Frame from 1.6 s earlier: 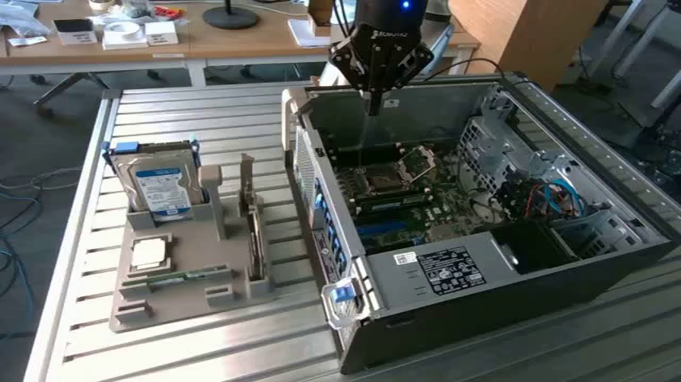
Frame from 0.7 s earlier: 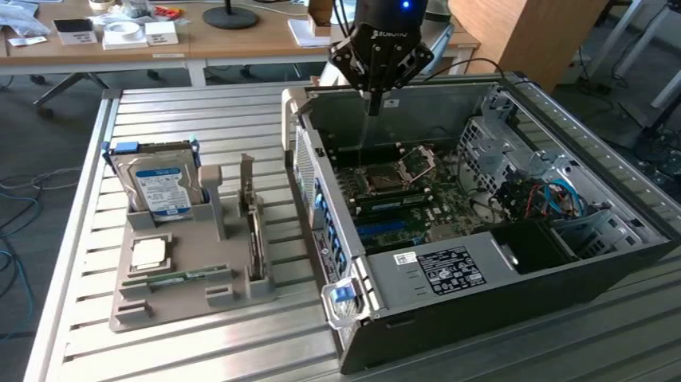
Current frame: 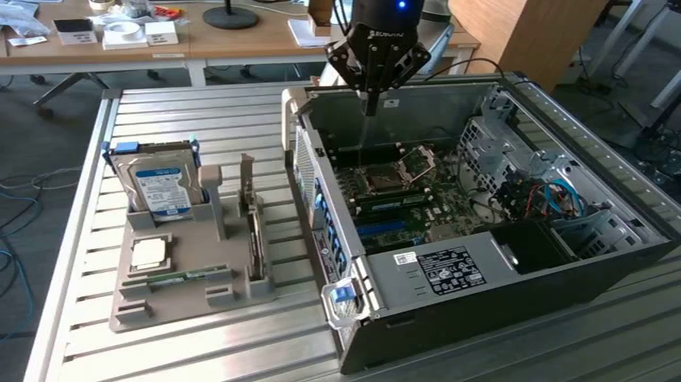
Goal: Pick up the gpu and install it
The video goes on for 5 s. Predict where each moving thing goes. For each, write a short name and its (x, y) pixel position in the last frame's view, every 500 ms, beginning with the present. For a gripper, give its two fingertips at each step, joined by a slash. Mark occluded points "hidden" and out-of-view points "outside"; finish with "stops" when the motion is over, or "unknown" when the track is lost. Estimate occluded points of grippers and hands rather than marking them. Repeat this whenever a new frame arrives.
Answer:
gripper: (368, 113)/(368, 113) (363, 113)/(363, 113) (356, 114)/(356, 114) (348, 114)/(348, 114) (340, 115)/(340, 115) (332, 115)/(332, 115) (323, 116)/(323, 116) (313, 116)/(313, 116) (302, 117)/(302, 117) (290, 117)/(290, 117) (280, 117)/(280, 117)

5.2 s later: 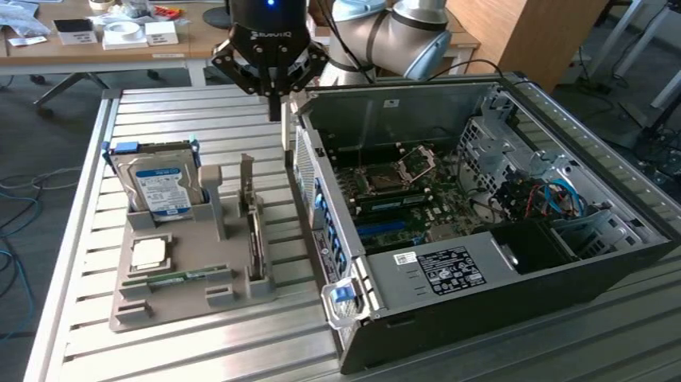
gripper: (276, 117)/(275, 117) (265, 118)/(265, 118) (255, 119)/(254, 119) (251, 119)/(250, 119) (246, 120)/(246, 120) (242, 120)/(241, 120) (240, 124)/(240, 125) (240, 130)/(239, 130) (240, 136)/(239, 137) (239, 143)/(238, 143) (237, 148)/(237, 148)

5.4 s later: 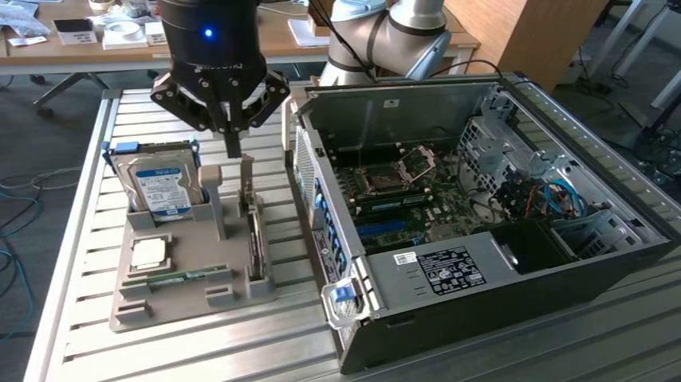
gripper: (235, 152)/(235, 152) (233, 157)/(232, 157) (231, 160)/(231, 160) (231, 160)/(231, 160) (231, 162)/(231, 162) (231, 163)/(231, 163) (232, 163)/(231, 163) (232, 163)/(231, 163) (237, 163)/(225, 163) (246, 161)/(216, 163) (246, 164)/(217, 166)

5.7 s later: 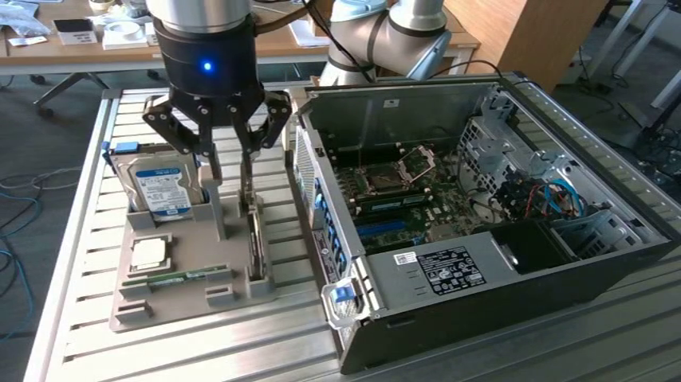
gripper: (247, 172)/(218, 174) (248, 177)/(219, 179) (248, 182)/(220, 185) (249, 187)/(221, 190) (249, 192)/(222, 195) (250, 197)/(223, 199) (251, 198)/(225, 200) (255, 198)/(229, 201) (256, 200)/(230, 202) (257, 203)/(231, 206) (257, 207)/(231, 210)

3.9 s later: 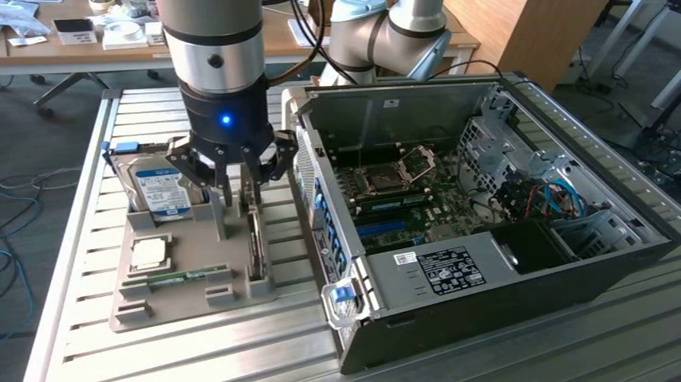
gripper: (256, 199)/(230, 202) (257, 202)/(231, 205) (257, 207)/(231, 209) (257, 210)/(232, 213) (257, 211)/(232, 213) (259, 212)/(234, 215) (260, 216)/(235, 219) (261, 219)/(237, 221) (262, 221)/(237, 224) (263, 224)/(239, 227) (264, 226)/(240, 229)

